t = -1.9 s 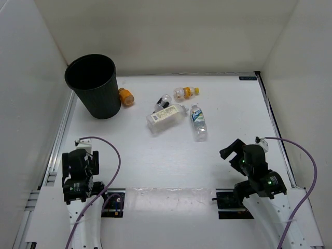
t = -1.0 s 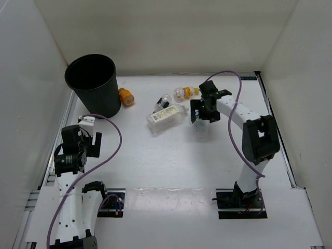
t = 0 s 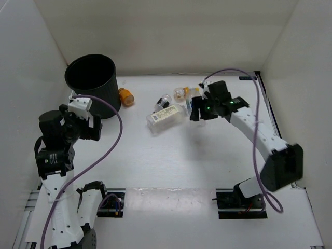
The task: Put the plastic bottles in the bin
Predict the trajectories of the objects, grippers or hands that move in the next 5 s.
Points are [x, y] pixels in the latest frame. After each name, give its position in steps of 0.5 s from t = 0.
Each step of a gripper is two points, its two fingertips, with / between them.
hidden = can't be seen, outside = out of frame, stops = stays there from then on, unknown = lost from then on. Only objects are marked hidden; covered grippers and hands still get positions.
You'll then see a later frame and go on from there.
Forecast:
clear bottle with blue-green label: [195, 105] [159, 98] [144, 94] [140, 93] [137, 92] [135, 91] [123, 71] [97, 52] hidden [92, 88] [94, 96]
robot's left gripper: [81, 117]/[102, 124] [121, 84]/[130, 90] [128, 77]/[135, 85] [134, 84]/[136, 92] [141, 83]/[142, 91] [141, 84]/[143, 90] [126, 72]/[134, 78] [77, 37]/[94, 43] [84, 66]/[97, 69] [79, 71]/[97, 74] [68, 49]/[89, 50]
robot's right gripper: [190, 118]/[201, 117] [152, 107]/[158, 102] [143, 112]/[147, 106] [140, 109]/[143, 102] [136, 110]/[138, 103] [136, 109]/[138, 103] [148, 98]/[157, 91] [156, 102]/[167, 97] [163, 111]/[175, 105] [166, 110]/[180, 107] [172, 109]/[187, 107]

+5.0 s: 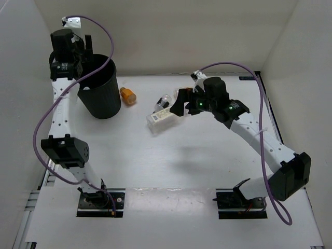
large clear bottle with cream label: [167, 117] [167, 117] [167, 117] [167, 117] [166, 108] hidden [85, 70] [88, 74] [85, 73] stops
small bottle with black label: [162, 103] hidden hidden hidden [158, 99] [158, 97] stops
robot's left gripper: [65, 51]/[87, 52] [162, 88]/[170, 104] [163, 108]/[168, 122] [161, 110]/[168, 123] [162, 104]/[168, 114] [80, 17]/[101, 21] [72, 57]/[89, 57] [70, 62]/[89, 62] [101, 44]/[123, 51] [119, 81]/[135, 91] [99, 84]/[117, 92]
robot's right gripper: [170, 109]/[185, 107] [198, 108]/[214, 113] [204, 115]/[220, 119] [203, 117]/[218, 120] [202, 117]/[218, 120] [201, 116]/[217, 120] [202, 115]/[217, 119] [202, 117]/[217, 120] [201, 116]/[216, 121] [195, 82]/[206, 95] [187, 88]/[194, 102]

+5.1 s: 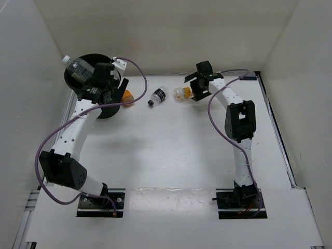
small bottle with yellow cap: [186, 93] [186, 93] [186, 94] [184, 92] [172, 78] [154, 82] [149, 77] [145, 79] [145, 78] [144, 77] [122, 67]
robot's left gripper: [98, 86]/[116, 94] [91, 91]/[109, 98] [86, 96]/[105, 101] [97, 100]/[114, 106] [126, 85]/[137, 94] [145, 86]/[150, 99] [142, 85]/[149, 97] [143, 82]/[150, 94] [145, 88]/[148, 94] [142, 86]/[147, 93] [114, 66]/[124, 73]
robot's right gripper: [185, 84]/[192, 98] [183, 86]/[186, 101] [185, 88]/[186, 99] [182, 91]/[187, 99] [163, 78]/[169, 79] [150, 86]/[150, 87] [148, 77]/[146, 78] [144, 81]/[141, 82] [143, 80]/[141, 80] [144, 81]/[142, 82] [161, 75]/[164, 76]

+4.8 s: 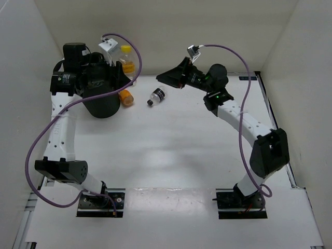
small bottle with yellow cap: [128, 66] [109, 67] [102, 71] [104, 74] [104, 74] [104, 74] [104, 74] [104, 74] [104, 74] [104, 76] [103, 78]
small bottle with black label: [158, 96] [158, 96] [158, 96] [158, 96] [158, 96] [158, 96] [157, 90] [143, 60] [92, 61] [96, 65] [98, 67]
robot's left gripper: [125, 75]/[133, 82] [90, 62]/[103, 66] [82, 66]/[101, 70] [112, 55]/[131, 66] [148, 89]/[159, 100] [153, 87]/[164, 96] [158, 95]/[161, 97] [139, 45]/[149, 50] [88, 53]/[100, 55] [76, 60]/[96, 61] [117, 65]/[136, 71]
robot's right gripper: [156, 77]/[158, 79] [163, 83]/[168, 83] [163, 87]/[170, 87] [169, 88]/[179, 91] [205, 103]/[221, 111] [209, 111]/[226, 117] [213, 108]/[230, 115] [211, 107]/[228, 114] [205, 108]/[221, 114] [204, 108]/[220, 115] [202, 108]/[218, 115]

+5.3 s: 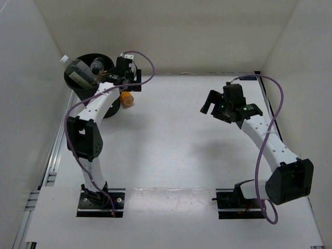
large clear bottle with cream label: [80, 73] [78, 73] [79, 73] [77, 72] [74, 72] [71, 72] stops
small orange bottle: [126, 96] [127, 98] [124, 99] [123, 99] [122, 98] [121, 97] [121, 95] [122, 93] hidden [81, 75] [83, 78]
black bin: [93, 86] [89, 85] [88, 85] [87, 85] [84, 85] [81, 85] stops
robot's left gripper: [121, 88]/[137, 88] [128, 99]/[143, 96] [124, 103]/[138, 99] [116, 109]/[131, 106] [115, 99]/[130, 97] [111, 96]/[126, 95] [114, 98]/[127, 97] [117, 91]/[128, 92] [72, 33]/[91, 34] [68, 78]/[83, 78] [66, 71]/[85, 72]
robot's right gripper: [201, 110]/[218, 117] [200, 114]/[216, 120] [197, 116]/[213, 122] [195, 114]/[211, 120] [195, 114]/[211, 119] [196, 114]/[211, 119] [196, 114]/[212, 119] [197, 112]/[213, 118] [194, 112]/[210, 117] [193, 108]/[209, 114] [195, 110]/[211, 116]

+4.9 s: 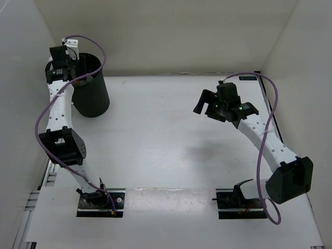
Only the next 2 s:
small orange bottle: [80, 78] [88, 76] [90, 74] stops
robot's left gripper: [68, 74]/[83, 74] [64, 62]/[84, 63] [91, 121]/[107, 131] [91, 141]/[108, 147] [90, 144]/[107, 149]
robot's right gripper: [194, 110]/[211, 116] [195, 111]/[211, 116] [198, 113]/[215, 117] [199, 113]/[217, 118] [205, 122]/[222, 127]

